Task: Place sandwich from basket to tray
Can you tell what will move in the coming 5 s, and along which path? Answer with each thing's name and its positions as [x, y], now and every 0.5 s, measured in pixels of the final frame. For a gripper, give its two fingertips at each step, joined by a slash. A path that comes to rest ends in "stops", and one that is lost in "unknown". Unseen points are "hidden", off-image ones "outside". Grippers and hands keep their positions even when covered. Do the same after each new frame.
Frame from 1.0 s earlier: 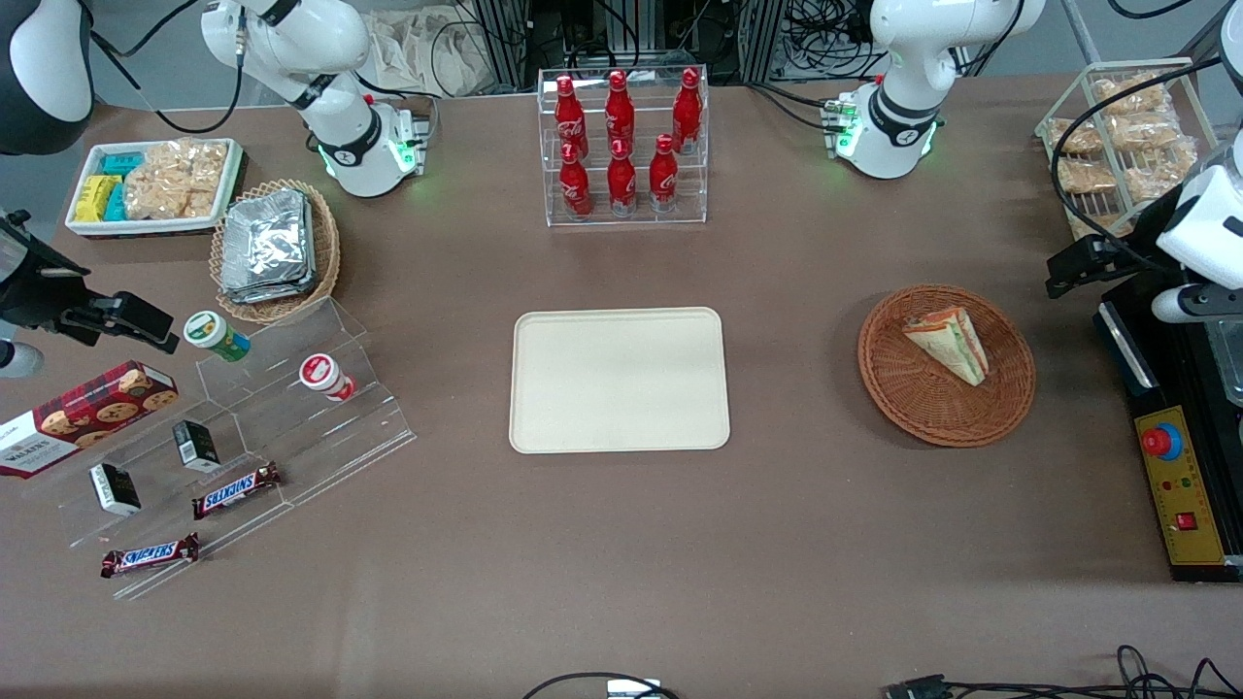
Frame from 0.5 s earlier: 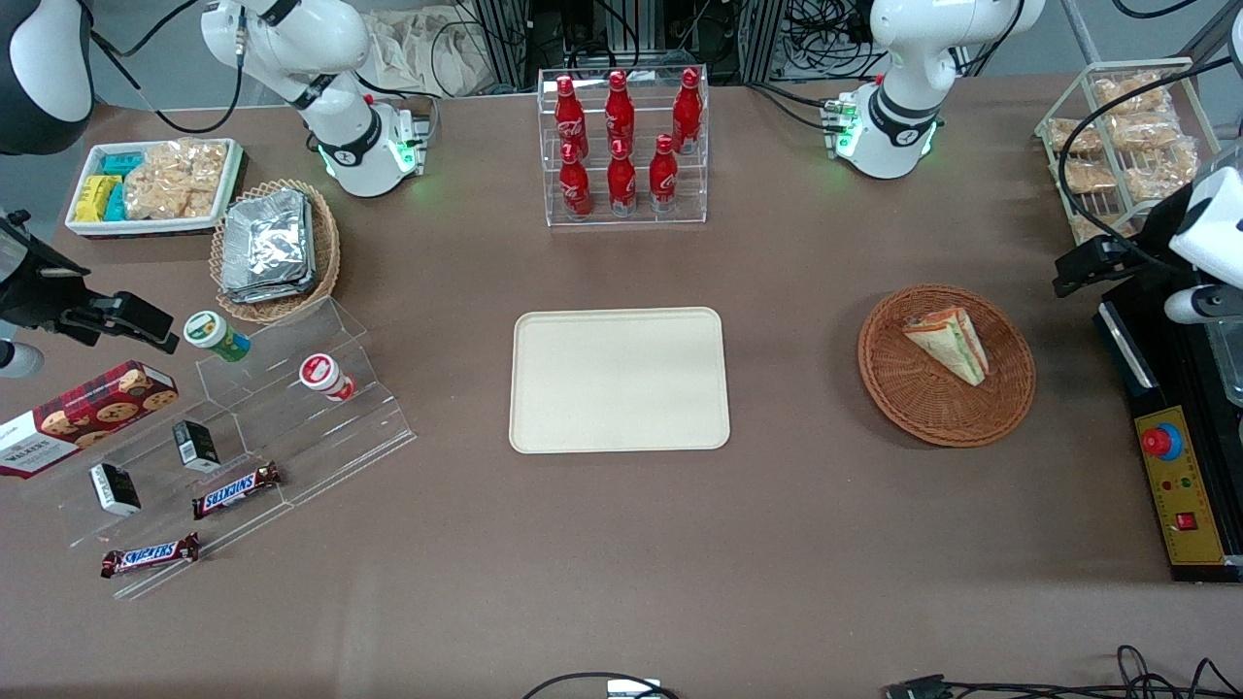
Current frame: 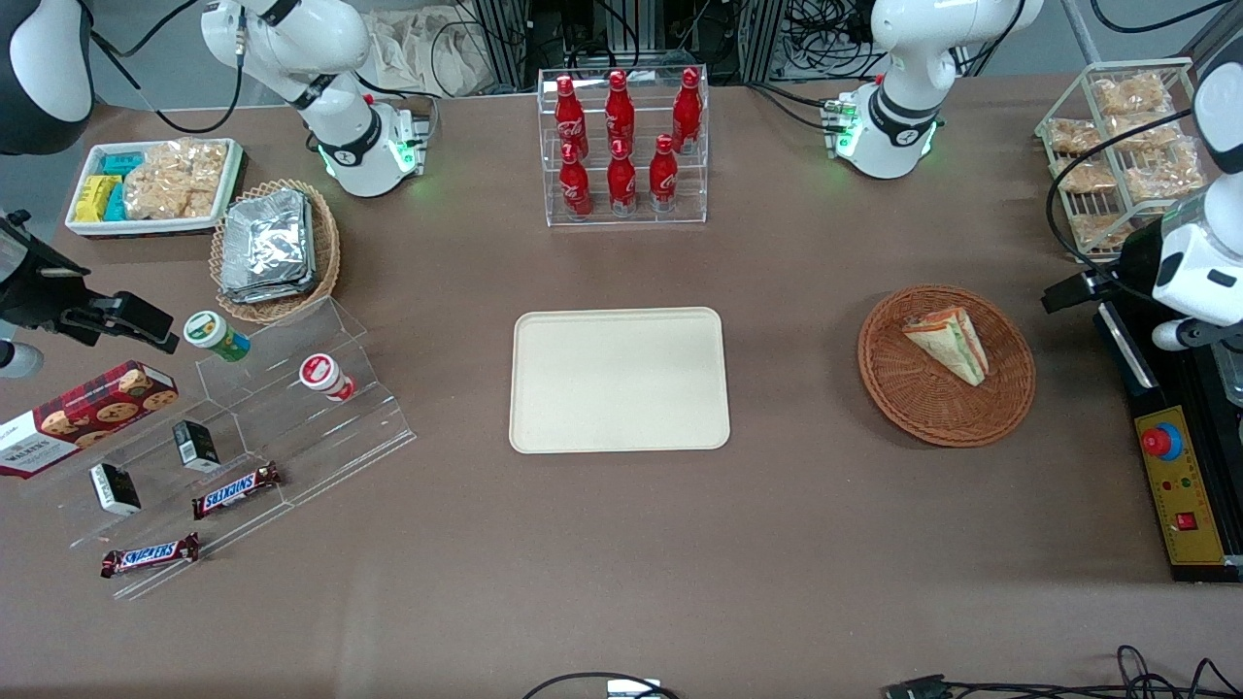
wrapped triangular sandwich: [950, 344] [950, 344] [950, 344] [950, 344] [950, 344] [950, 344] [950, 344] [955, 350] [960, 358] [910, 358] [845, 356]
gripper: [1048, 305]/[1112, 284] [1006, 318]/[1054, 288] [981, 329]/[1020, 296] [959, 343]/[992, 307] [937, 350]/[968, 315] [931, 347]/[963, 314] [936, 340]/[956, 322] [956, 334]/[966, 325] [957, 341]/[967, 335] [912, 335]/[923, 333] [846, 319]/[857, 320]

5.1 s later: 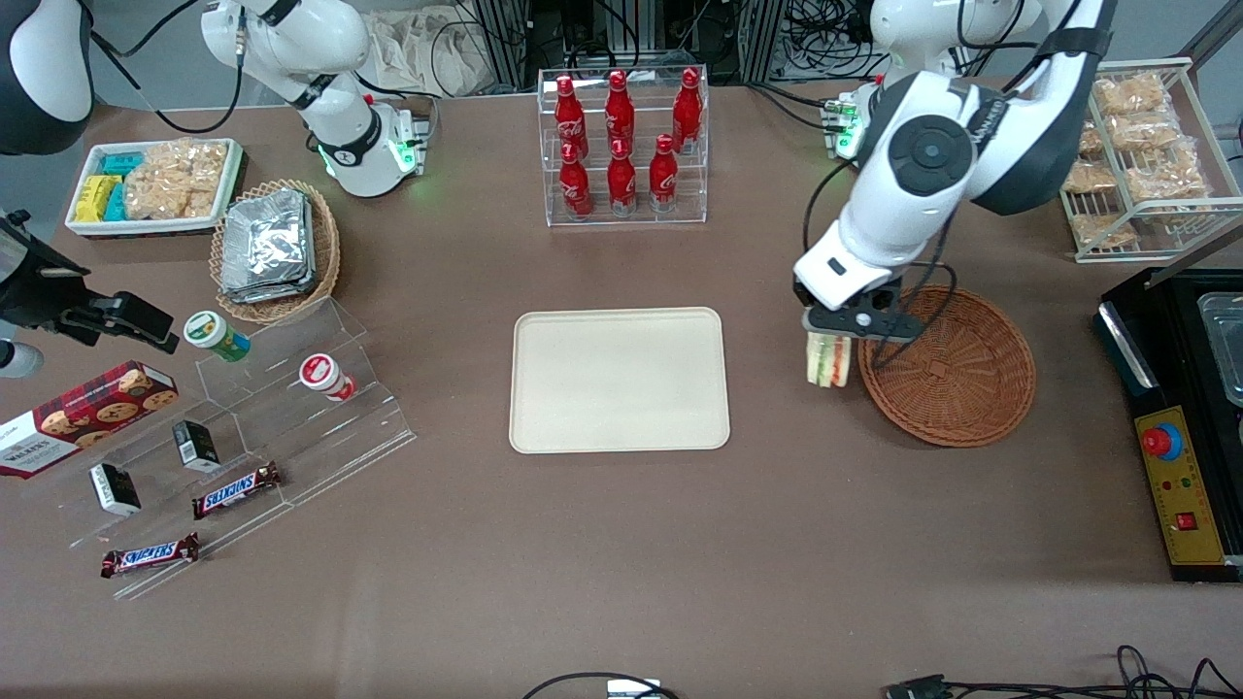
wrapped triangular sandwich: [827, 355] [760, 350] [716, 354] [691, 356] [680, 356] stops
gripper: [824, 313]/[836, 314] [752, 305]/[763, 306] [702, 317]/[713, 318] [680, 331]/[690, 332] [676, 336]/[686, 337] [667, 332]/[690, 334] [658, 352]/[709, 351] [728, 404]/[786, 387] [863, 419]/[920, 387] [944, 383]/[1009, 360] [1035, 319]/[1112, 314]

